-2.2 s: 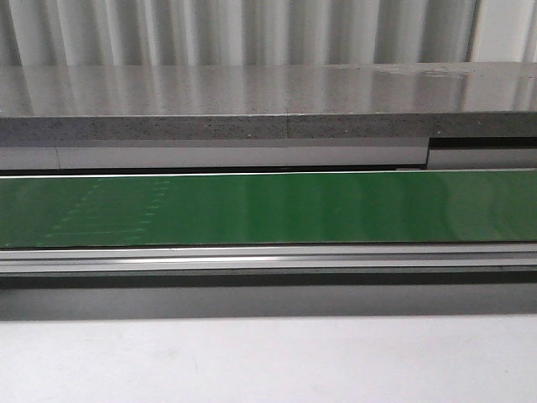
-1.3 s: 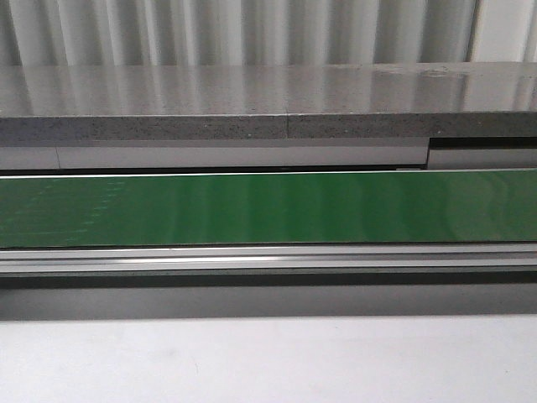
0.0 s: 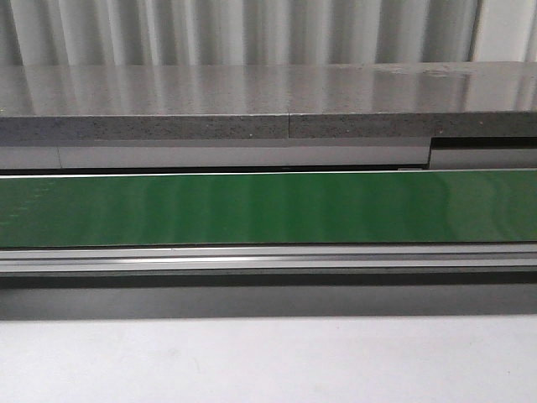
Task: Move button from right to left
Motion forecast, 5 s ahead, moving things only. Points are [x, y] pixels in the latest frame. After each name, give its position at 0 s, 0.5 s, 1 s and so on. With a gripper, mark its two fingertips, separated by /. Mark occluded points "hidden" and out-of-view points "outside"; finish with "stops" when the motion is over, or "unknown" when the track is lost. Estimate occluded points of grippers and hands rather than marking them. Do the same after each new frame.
push button with yellow cap and blue base: hidden hidden hidden hidden hidden hidden hidden [535, 175] [527, 180] [514, 185] [488, 186]

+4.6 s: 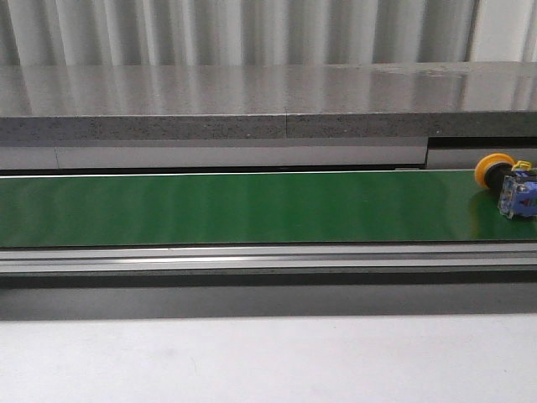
push button with yellow cap and blue base: [510, 186] [482, 186] [453, 187] [423, 187] [393, 188] [363, 188] [330, 188] [298, 189] [276, 184] [268, 173] [242, 142]
robot's left gripper: outside outside outside outside outside outside [78, 116]/[138, 107] [212, 173]/[274, 162] [245, 209]/[306, 198] [259, 226]/[288, 222] [238, 173]/[264, 172]

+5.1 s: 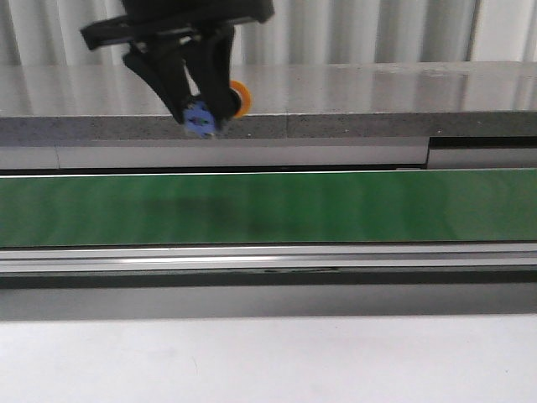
push button with yellow cap and blue base: [215, 110] [97, 65] hidden hidden hidden hidden hidden hidden hidden hidden hidden
robot's left gripper: [203, 142]/[229, 141] [21, 88]/[46, 88] outside outside outside outside outside outside outside outside outside

